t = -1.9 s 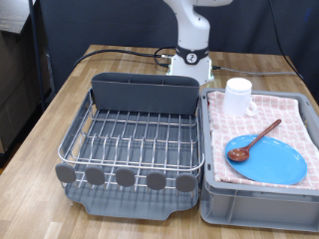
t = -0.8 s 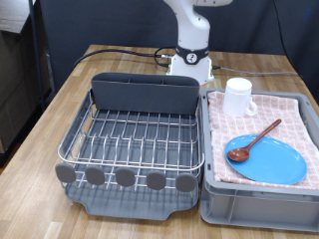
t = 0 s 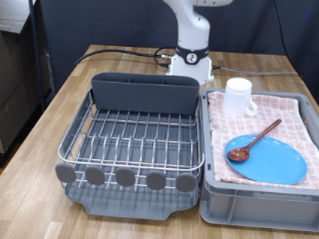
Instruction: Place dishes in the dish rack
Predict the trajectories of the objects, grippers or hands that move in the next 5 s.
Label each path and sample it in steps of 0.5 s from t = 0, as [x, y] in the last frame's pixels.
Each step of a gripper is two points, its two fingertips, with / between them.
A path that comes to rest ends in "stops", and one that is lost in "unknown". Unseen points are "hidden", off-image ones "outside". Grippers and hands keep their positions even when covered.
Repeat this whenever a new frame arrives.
gripper: outside [254, 17]/[295, 24] [259, 49]/[298, 55] [259, 56]/[299, 65] [257, 83]/[295, 93] [249, 106]/[285, 116] [246, 117]/[280, 128] [247, 126]/[280, 137] [248, 131]/[281, 143] [249, 134]/[282, 147] [251, 136]/[280, 148]

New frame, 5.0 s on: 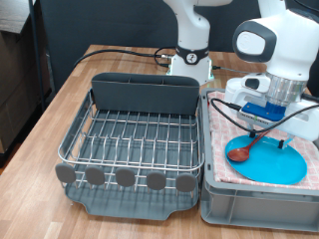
brown wooden spoon: [253, 142] [263, 147] [263, 146] [266, 127] [269, 108] [248, 95] [230, 73] [215, 63] [201, 54] [190, 48] [188, 50]
gripper: [251, 136]/[280, 148] [262, 141]/[270, 144] [265, 141]/[268, 142] [269, 129]/[273, 130] [270, 103]/[275, 105] [257, 90]/[260, 92] [235, 71]/[237, 73] [226, 65]/[227, 67] [207, 53]/[207, 55] [193, 47]/[193, 48] [191, 49]/[192, 51]

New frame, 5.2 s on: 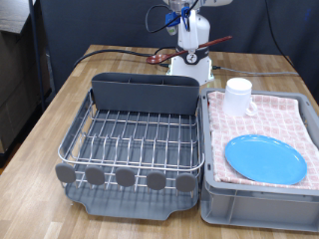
brown wooden spoon: [187, 51] [185, 56] [173, 66] [168, 74] [164, 80] stops
gripper: [191, 49]/[191, 51] [189, 54]/[189, 56] [178, 65]/[178, 66] [167, 74]/[167, 76] [169, 71]/[167, 82] [176, 67]/[173, 82] [188, 53]/[187, 68] [200, 47]/[213, 62] [199, 54]/[218, 67] [218, 60]/[245, 73] [234, 65]/[264, 79]

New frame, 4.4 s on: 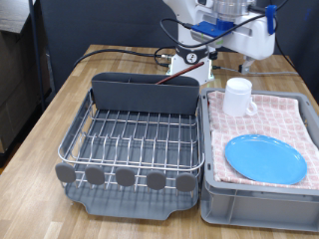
blue plate: [266, 160] [266, 160] [266, 160] [266, 160] [266, 160] [266, 160] [266, 160] [266, 160] [269, 160] [276, 162] [276, 161]
gripper: [214, 60]/[240, 72] [232, 64]/[263, 78] [234, 86]/[265, 95] [232, 111]/[261, 118] [233, 112]/[263, 119] [234, 122]/[264, 129] [234, 129]/[262, 137] [234, 134]/[262, 141] [237, 137]/[262, 141] [246, 140]/[253, 141] [248, 140]/[249, 141]

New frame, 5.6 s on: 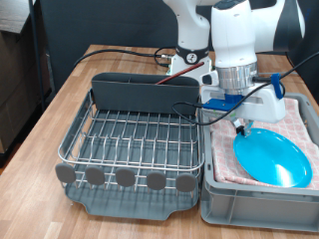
blue plate: [273, 158] [268, 143] [263, 128] [259, 113] [247, 107] [191, 86] [162, 83] [133, 81] [109, 77] [102, 85] [103, 95]
gripper: [243, 134]/[244, 134] [239, 124]/[239, 124] [236, 106]/[237, 106] [236, 81]/[237, 82] [229, 75]/[230, 75] [181, 51]/[181, 51] [160, 41]/[161, 41] [121, 43]/[122, 44] [98, 36]/[98, 37] [93, 47]/[94, 48] [93, 58]/[94, 59]

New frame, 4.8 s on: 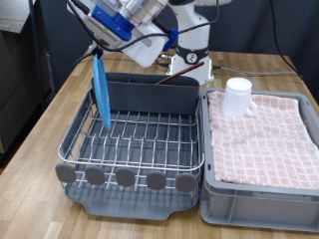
brown wooden spoon: [164, 80] [164, 80] [164, 80] [164, 80] [164, 80] [164, 80] [164, 80] [163, 81] [159, 86] stops
blue plate: [102, 92] [103, 99] [105, 104] [109, 108] [113, 112] [116, 117] [117, 123] [115, 127] stops
gripper: [93, 55]/[94, 55] [94, 63]/[95, 64] [98, 69]/[98, 69] [103, 73]/[103, 74] [106, 77]/[107, 78] [108, 83]/[109, 83] [109, 88]/[110, 88] [105, 85]/[117, 93] [100, 84]/[133, 98] [101, 70]/[138, 81] [98, 39]/[136, 50]

